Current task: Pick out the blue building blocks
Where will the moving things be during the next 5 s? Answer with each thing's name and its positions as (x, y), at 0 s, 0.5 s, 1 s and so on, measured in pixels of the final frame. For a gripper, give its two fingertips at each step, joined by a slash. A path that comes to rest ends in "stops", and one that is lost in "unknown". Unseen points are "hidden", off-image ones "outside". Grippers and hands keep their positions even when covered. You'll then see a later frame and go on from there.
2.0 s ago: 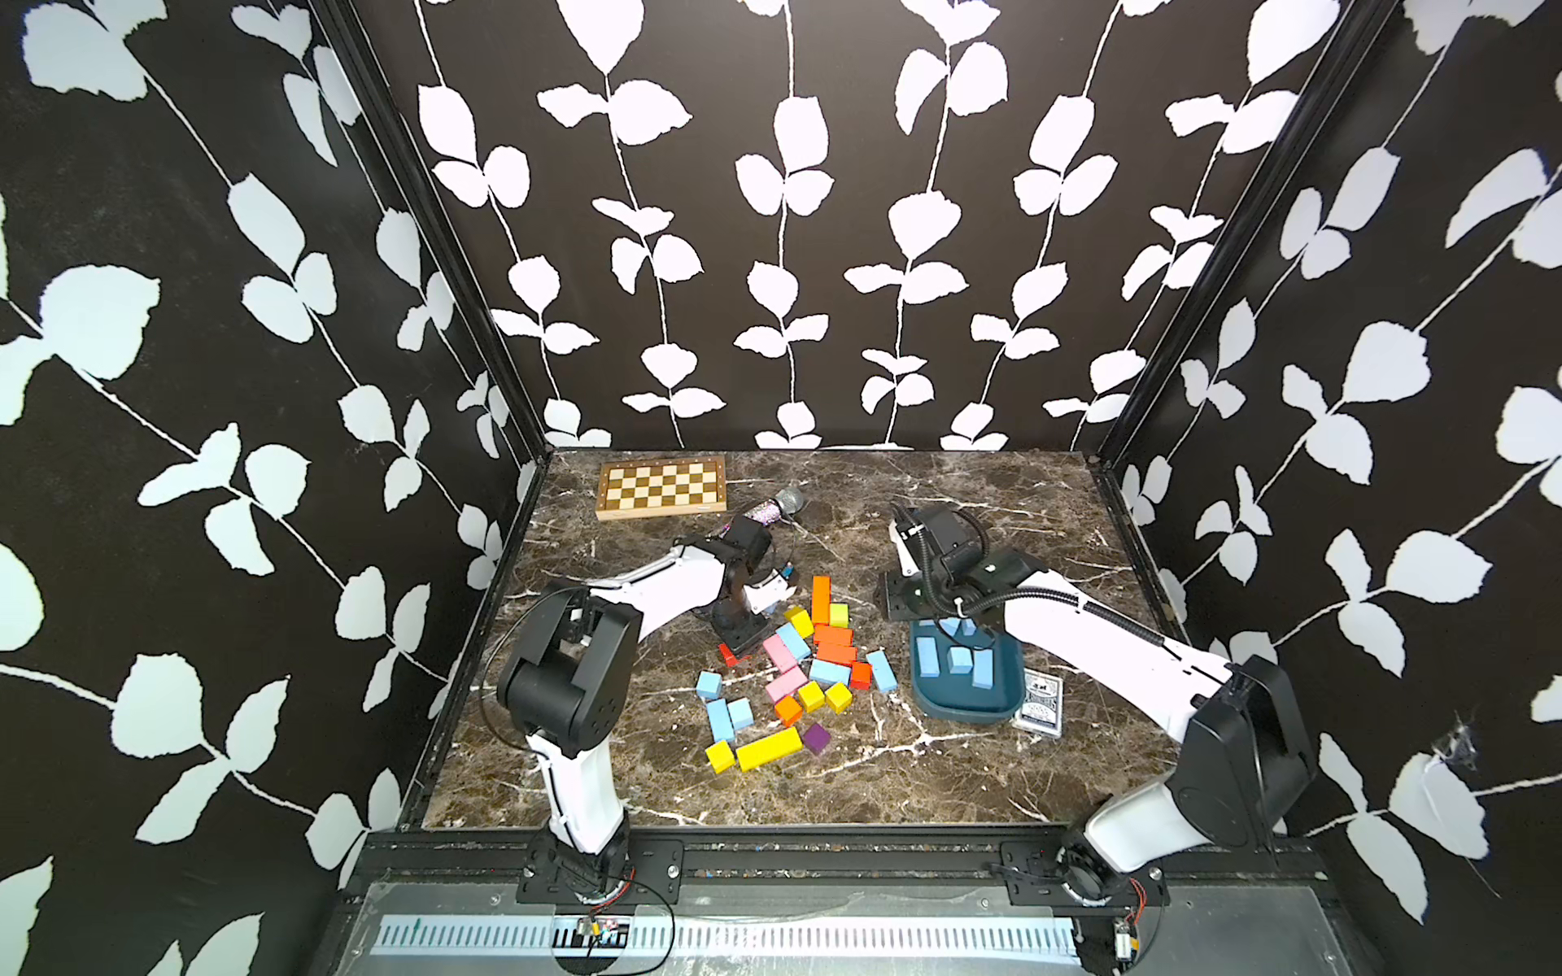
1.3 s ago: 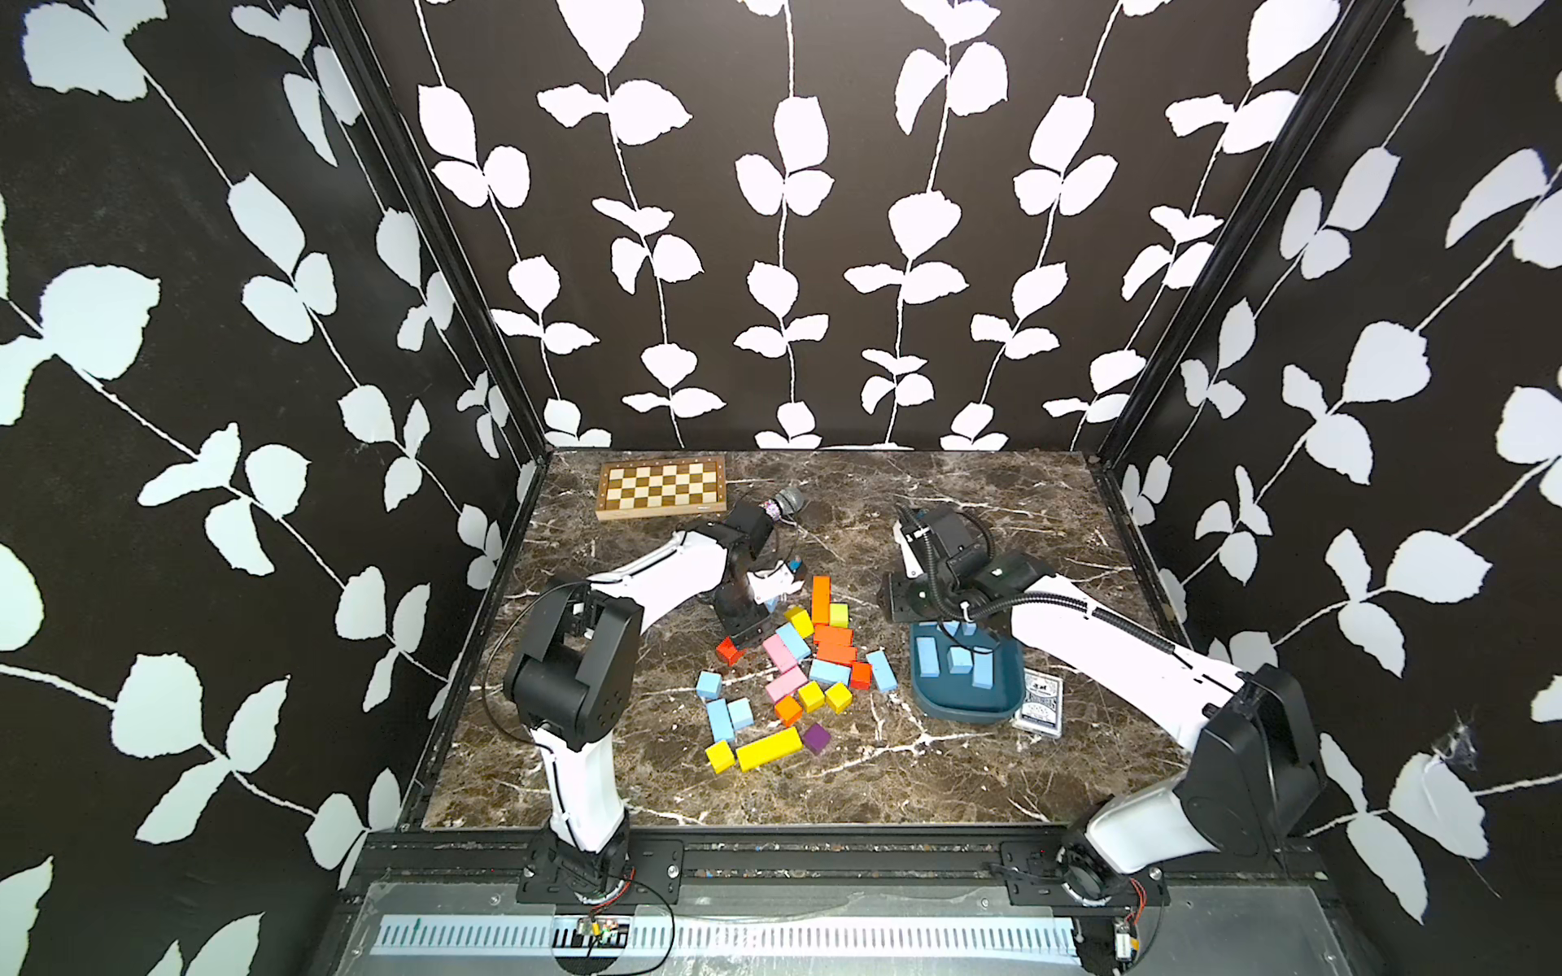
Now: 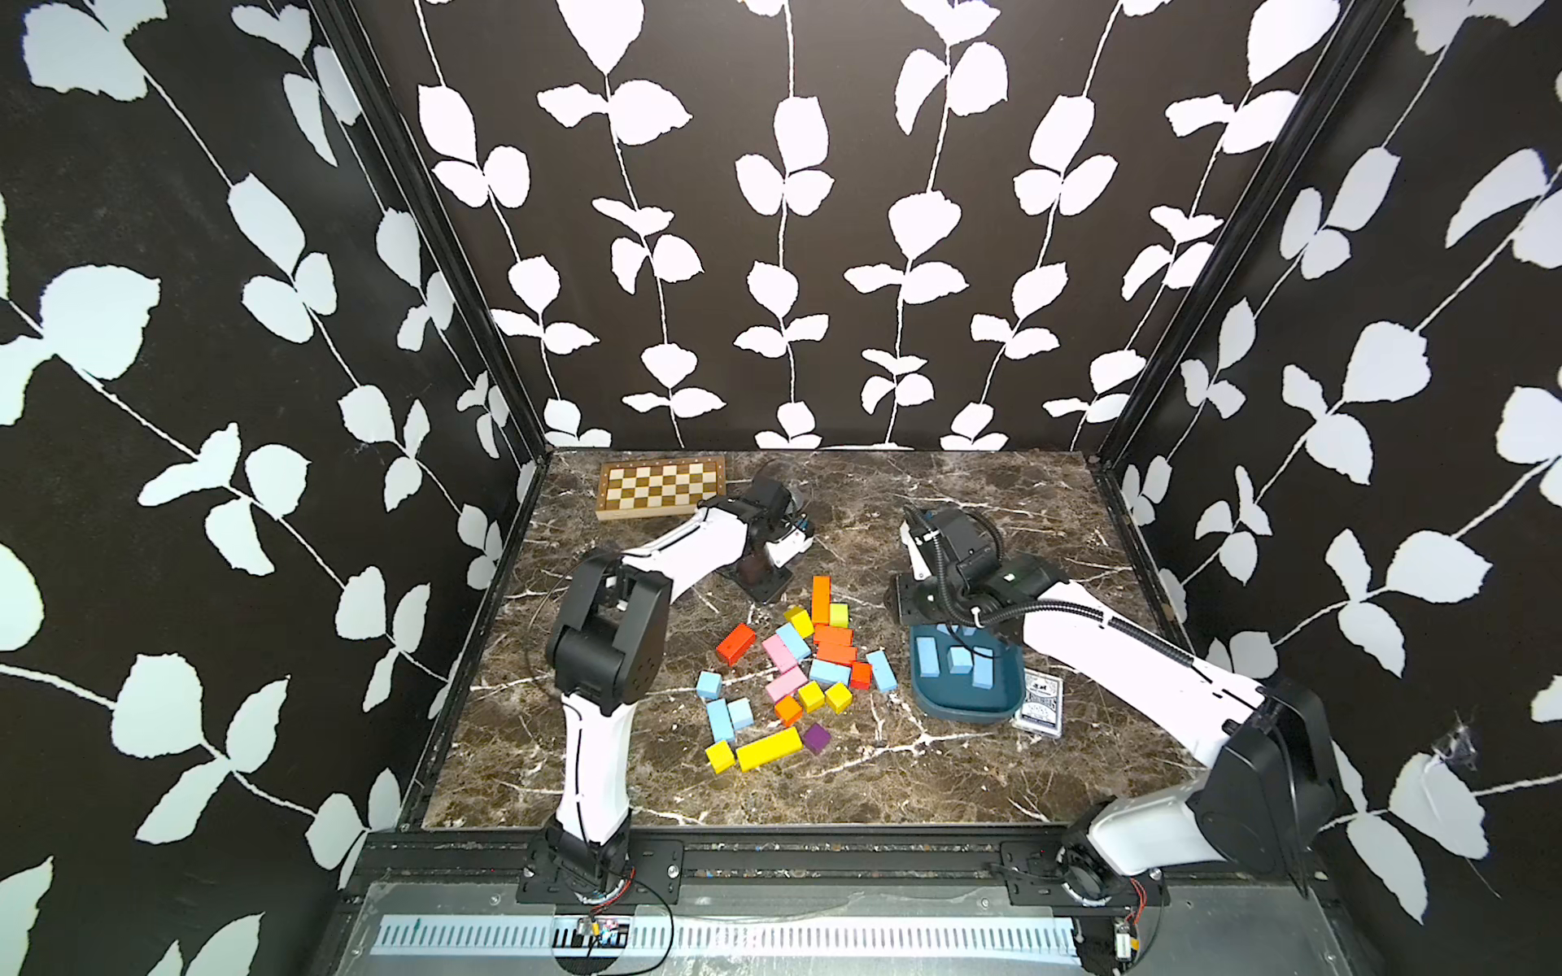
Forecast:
light blue block: (771, 600) (794, 591) (816, 586) (834, 579) (842, 578) (931, 592) (969, 620) (980, 636) stops
robot's left gripper: (766, 588)/(776, 597) (791, 583)/(793, 599) (815, 577)/(814, 594) (828, 573)/(829, 590) (829, 565)/(832, 600) (808, 566)/(821, 610) (787, 594)/(814, 624) (781, 613)/(811, 639) stops
robot's right gripper: (886, 599)/(910, 599) (863, 581)/(882, 586) (829, 575)/(844, 583) (820, 581)/(835, 588) (827, 581)/(837, 585) (925, 582)/(936, 588) (964, 615)/(979, 619) (970, 632)/(986, 635) (979, 639)/(995, 640) (980, 622)/(1000, 623) (976, 597)/(1002, 599)

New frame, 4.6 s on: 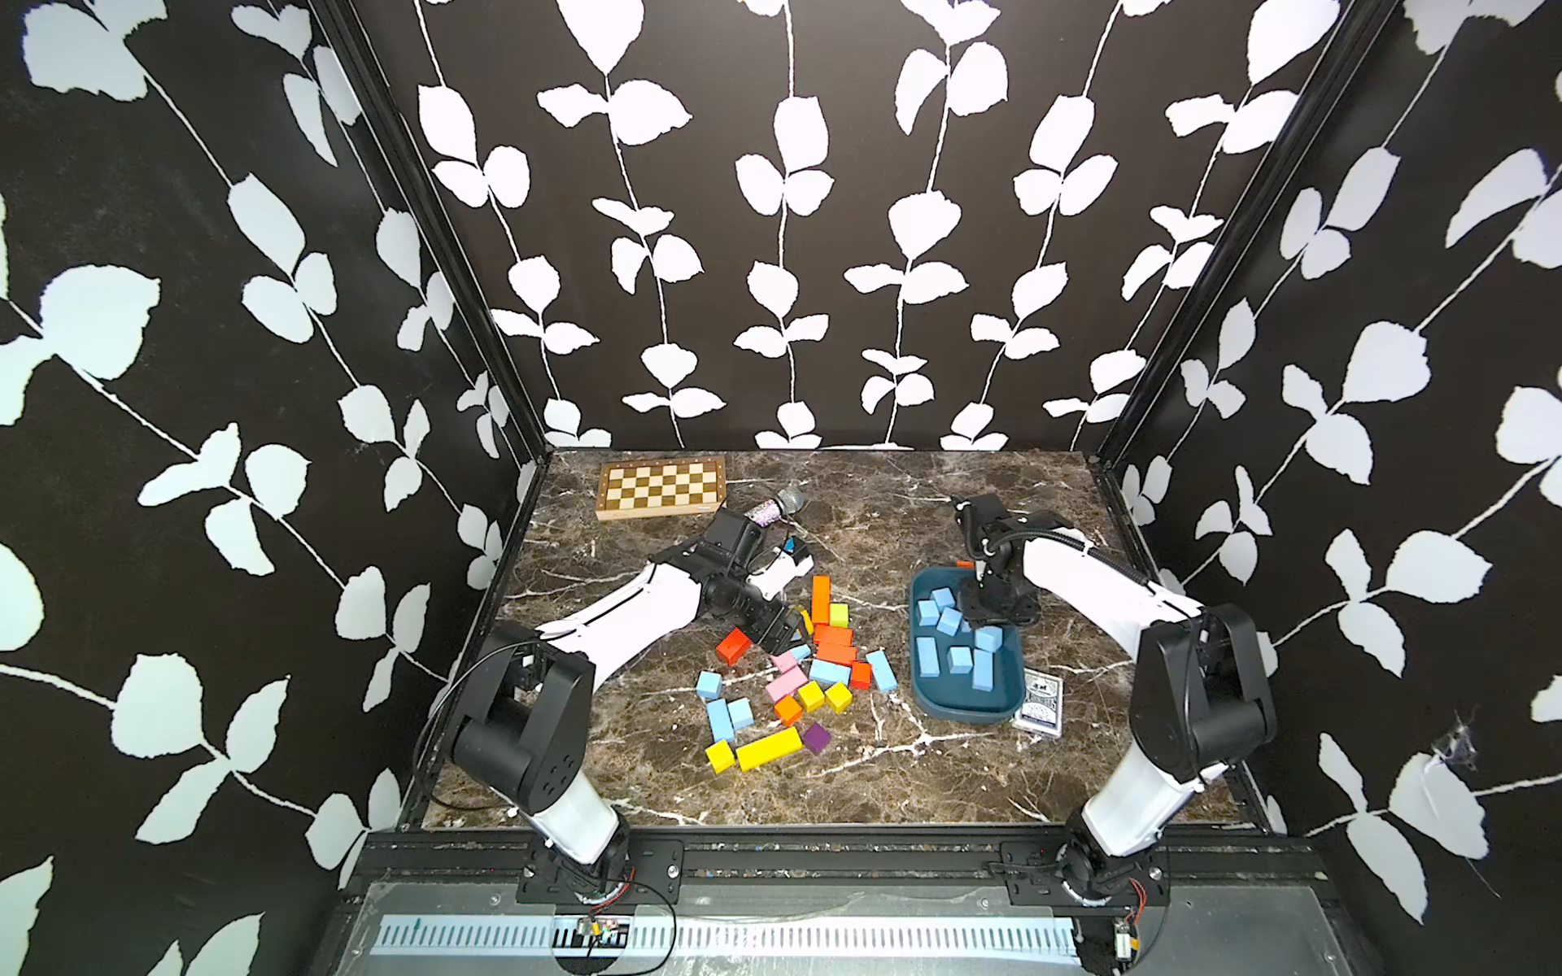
light blue block: (708, 686) (708, 686) (708, 686) (708, 686) (708, 686) (708, 686) (711, 689) (719, 680) (738, 651) (780, 607) (815, 582)
robot's left gripper: (773, 612)/(804, 638) (771, 611)/(803, 637) (766, 611)/(792, 644) (752, 636)/(761, 678) (706, 665)/(699, 700) (717, 671)/(703, 704) (714, 679)/(707, 696) (716, 678)/(711, 694) (737, 643)/(733, 659) (784, 596)/(781, 612) (816, 571)/(814, 586)
robot's right gripper: (977, 621)/(1002, 622) (970, 585)/(996, 588) (928, 585)/(952, 587) (918, 588)/(942, 589) (917, 595)/(940, 597) (916, 596)/(939, 598) (918, 595)/(941, 597) (916, 592)/(940, 594) (910, 582)/(932, 584) (862, 575)/(879, 580) (823, 561)/(835, 574)

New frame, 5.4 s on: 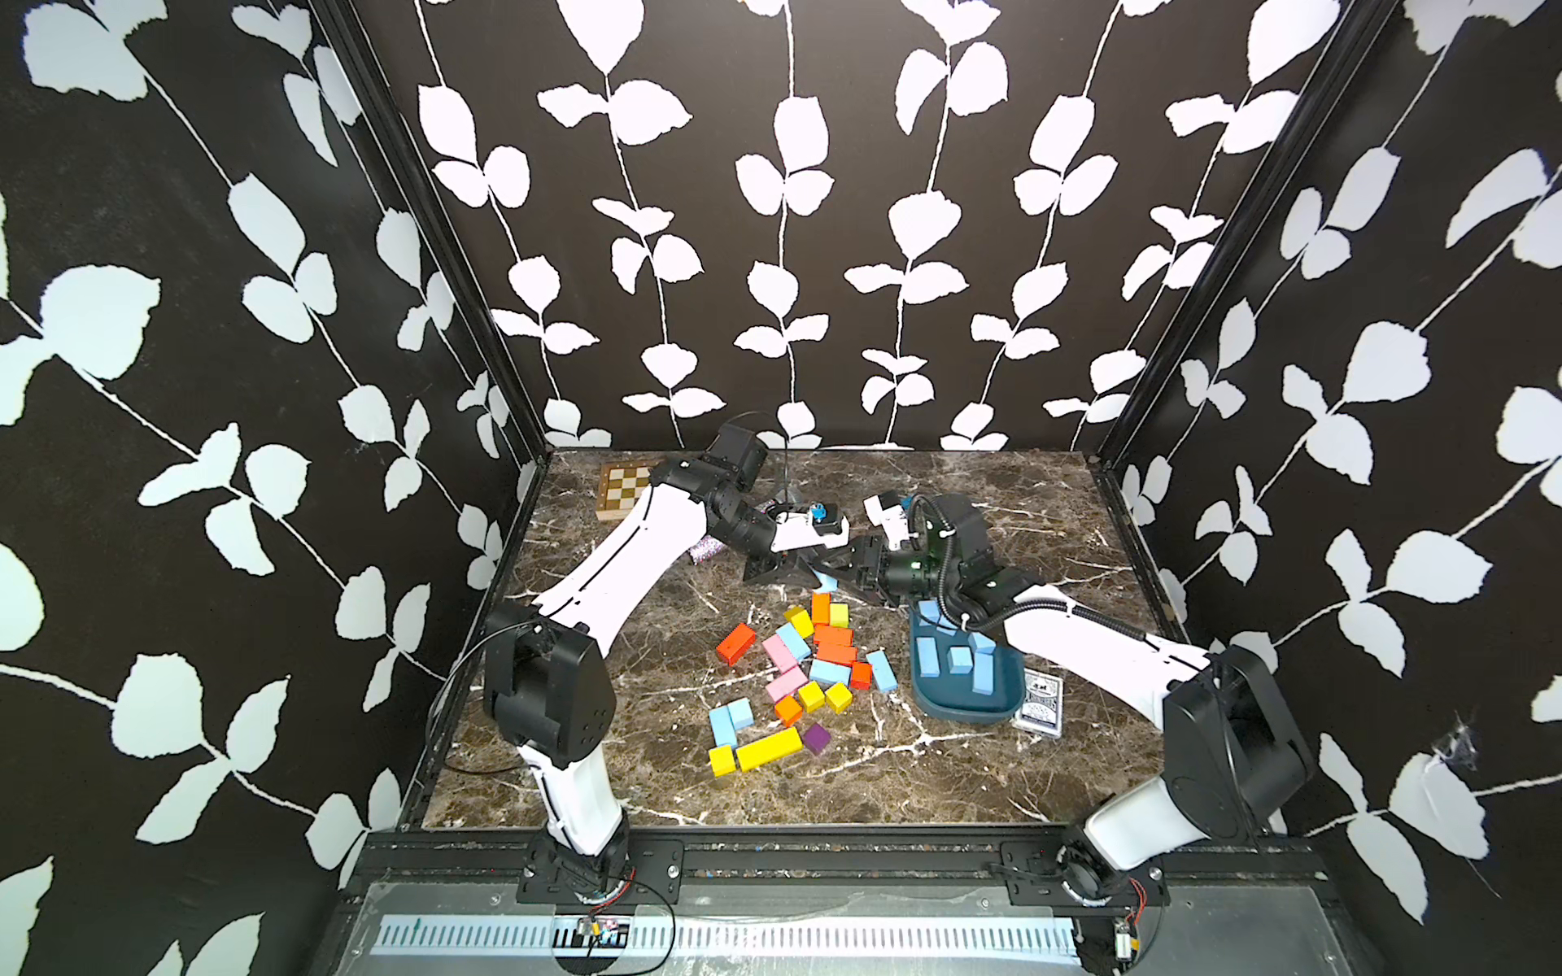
light blue block: (825, 576) (827, 576) (945, 595) (968, 603) (991, 610) stops
robot's left gripper: (821, 567)/(820, 582) (824, 558)/(822, 579) (798, 585)/(815, 617) (785, 596)/(810, 624) (781, 594)/(807, 622) (780, 595)/(806, 624) (778, 597)/(804, 626) (757, 602)/(776, 640) (743, 608)/(749, 652) (740, 623)/(736, 669) (745, 627)/(736, 673)
robot's right gripper: (815, 567)/(825, 580) (817, 571)/(823, 578) (933, 595)/(947, 599) (965, 618)/(980, 619) (979, 606)/(995, 606) (980, 609)/(999, 608) (976, 589)/(1003, 590) (965, 575)/(990, 580) stops

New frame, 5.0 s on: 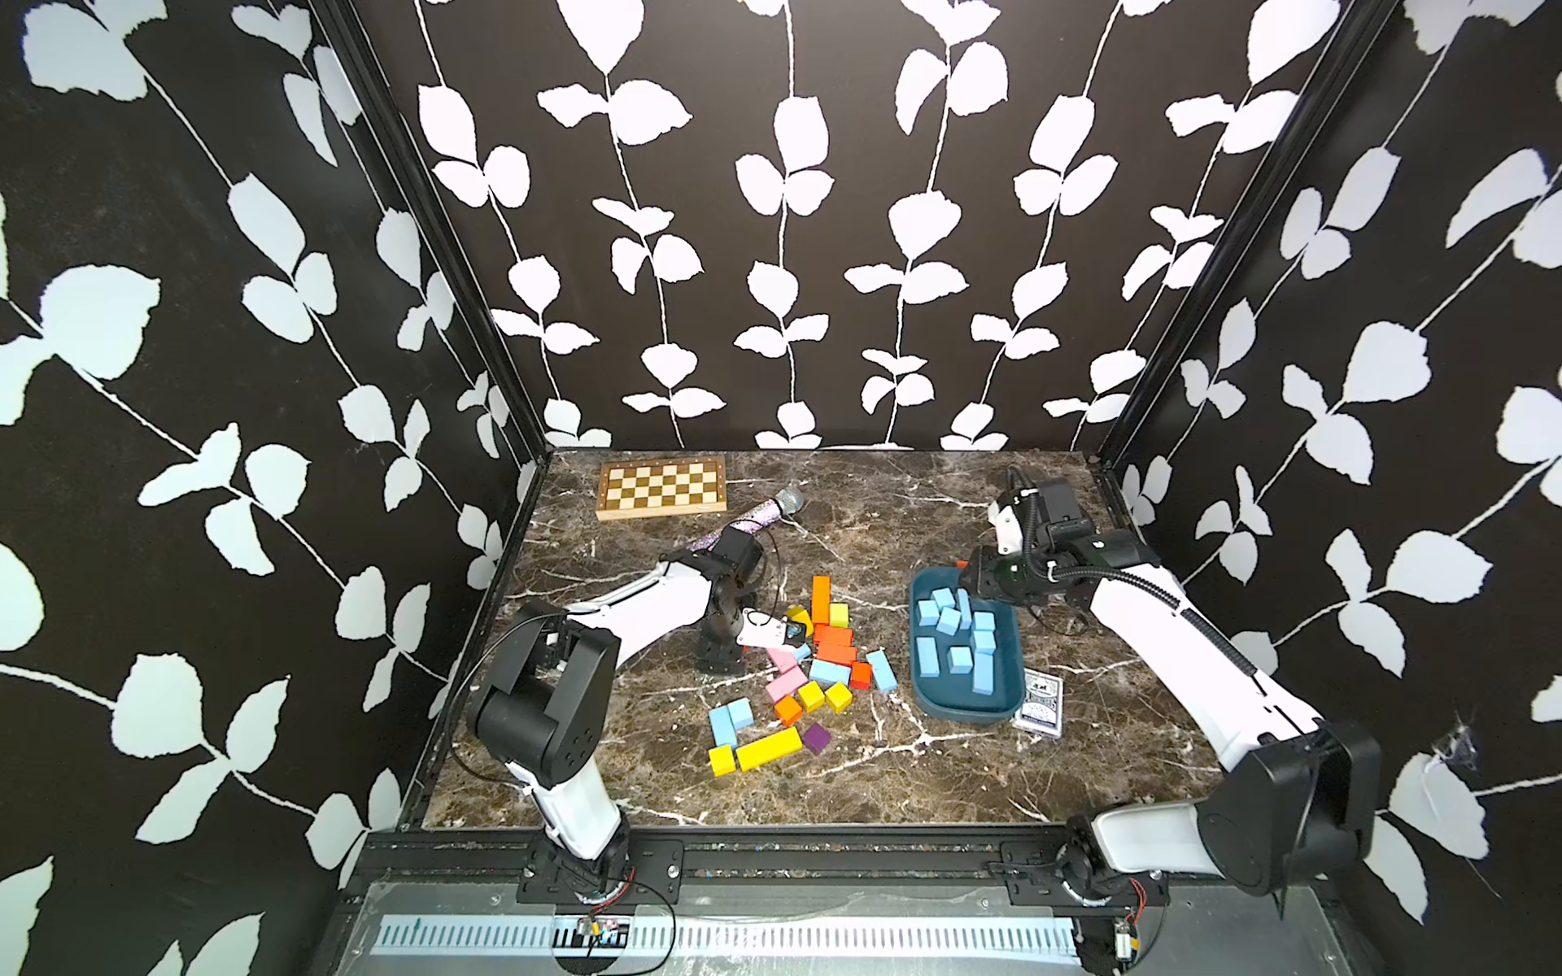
light blue block: (739, 715) (739, 715) (739, 715) (739, 715) (740, 714) (751, 704) (782, 661) (813, 618) (829, 593) (836, 581) (842, 568)
robot's left gripper: (745, 627)/(736, 673) (747, 639)/(734, 681) (749, 667)/(733, 710) (753, 688)/(732, 724) (753, 701)/(733, 728) (756, 697)/(743, 717) (789, 642)/(785, 665) (818, 593)/(823, 615) (824, 589)/(829, 610) (830, 571)/(837, 592) (840, 557)/(846, 578)
robot's right gripper: (959, 579)/(980, 584) (956, 582)/(977, 588) (948, 580)/(969, 586) (943, 579)/(964, 584) (943, 585)/(964, 590) (943, 585)/(964, 591) (912, 580)/(930, 588) (884, 569)/(899, 577) (874, 568)/(889, 577) (870, 568)/(883, 577) (861, 555)/(872, 565)

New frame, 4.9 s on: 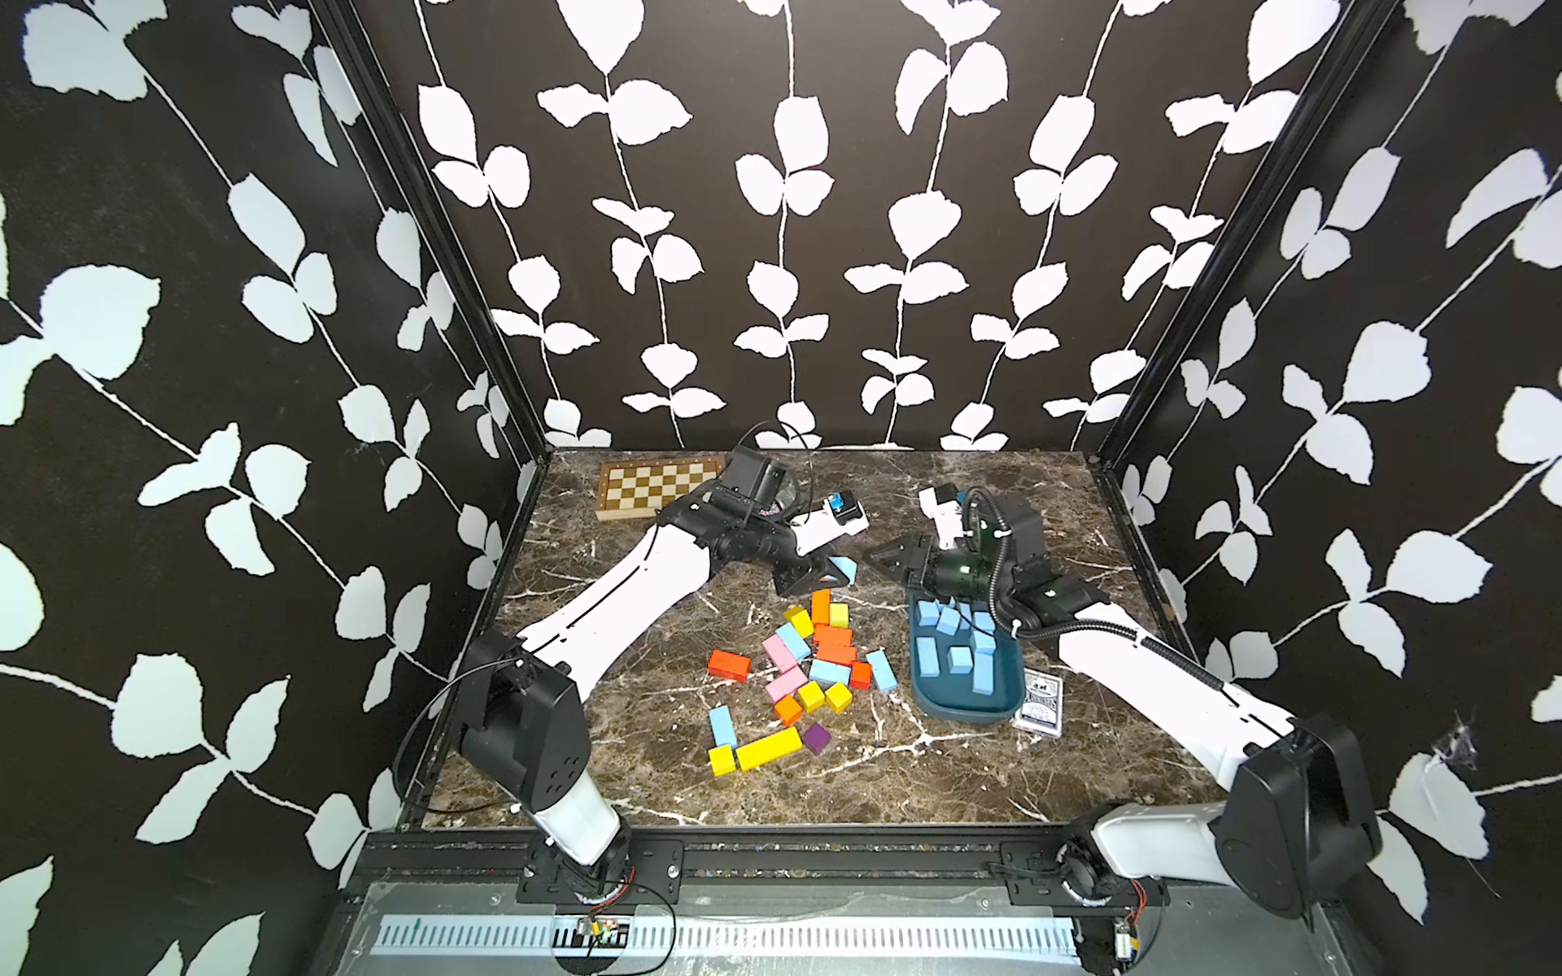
light blue block: (842, 569) (844, 564) (846, 564) (863, 571) (929, 578) (957, 611) (952, 644) (961, 649) stops
robot's left gripper: (838, 558)/(844, 579) (843, 554)/(849, 575) (848, 553)/(854, 575) (842, 542)/(854, 583) (784, 533)/(815, 568) (761, 589)/(799, 612) (761, 589)/(799, 612) (759, 595)/(797, 617) (751, 604)/(779, 639) (736, 688)/(707, 734) (734, 718)/(705, 736)
robot's right gripper: (863, 558)/(876, 568) (852, 555)/(863, 566) (845, 561)/(853, 570) (852, 566)/(859, 572) (928, 571)/(939, 578) (965, 617)/(980, 619) (938, 637)/(953, 639) (935, 653)/(950, 654) (937, 640)/(960, 642) (900, 606)/(920, 608) (897, 596)/(917, 599)

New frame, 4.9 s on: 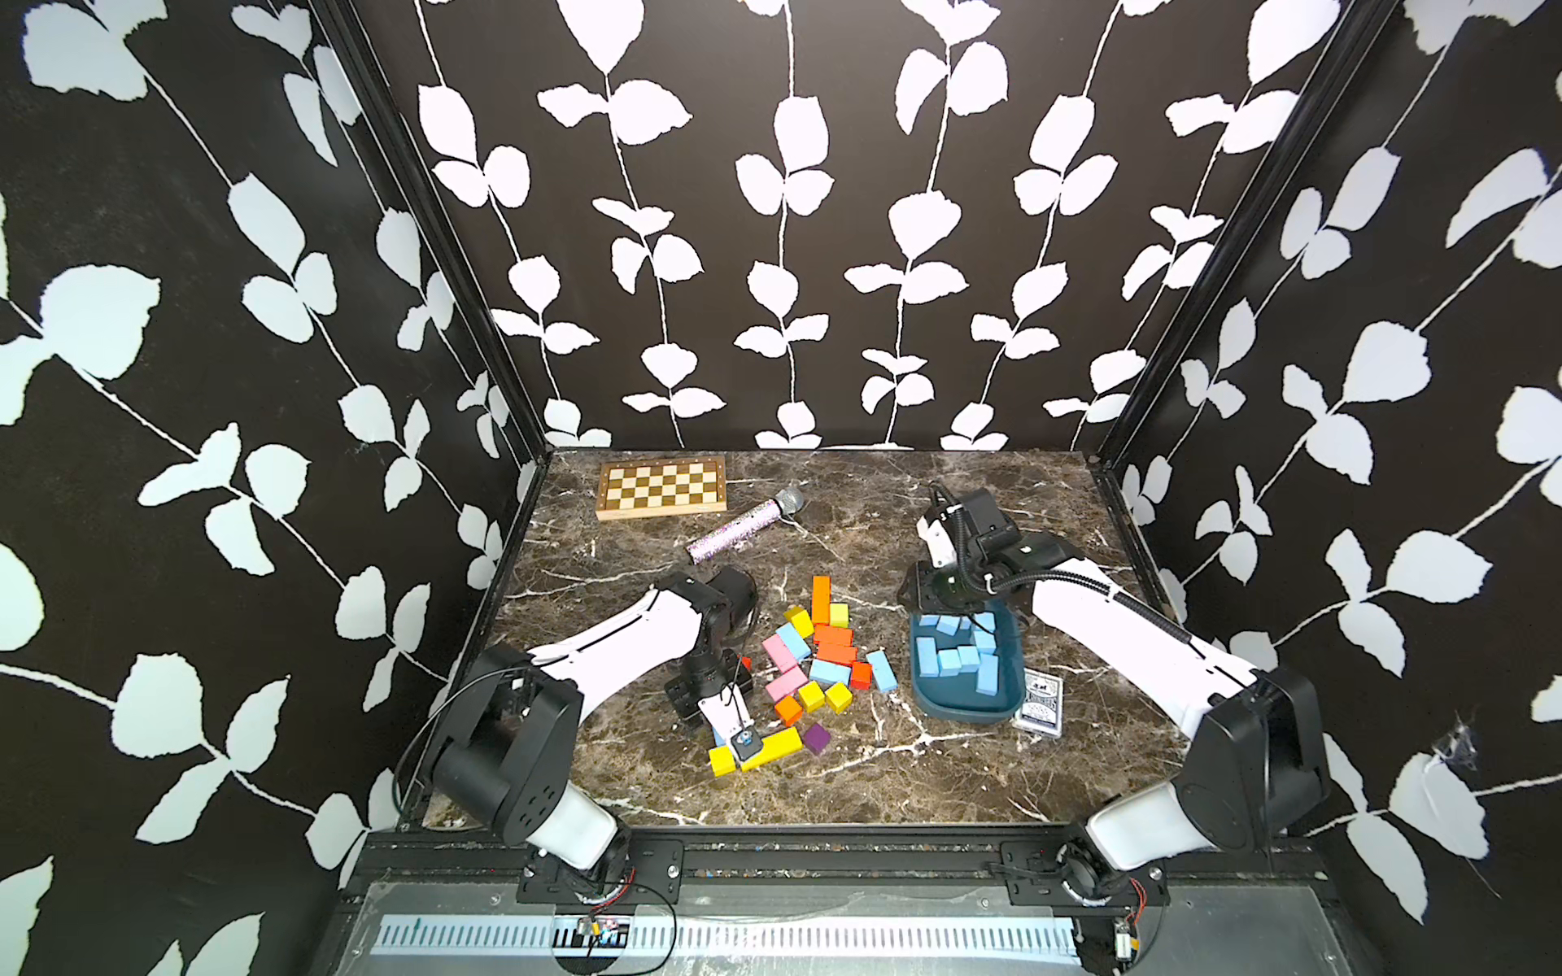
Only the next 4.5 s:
long light blue block: (722, 725) (722, 725) (737, 696) (798, 598) (823, 586) (830, 554) (831, 553) (849, 563) (935, 620) (937, 654)
robot's left gripper: (736, 717)/(706, 735) (733, 722)/(712, 735) (737, 712)/(731, 717) (793, 608)/(794, 615) (827, 589)/(829, 591) (837, 559)/(838, 561) (835, 558)/(836, 559) (835, 573)/(840, 578) (806, 597)/(826, 603) (800, 603)/(822, 610)
robot's right gripper: (897, 598)/(917, 600) (896, 597)/(916, 599) (896, 589)/(915, 591) (873, 573)/(891, 576) (842, 556)/(852, 562) (830, 548)/(835, 552) (827, 542)/(828, 544) (828, 548)/(830, 549) (928, 609)/(933, 611) (928, 645)/(933, 647)

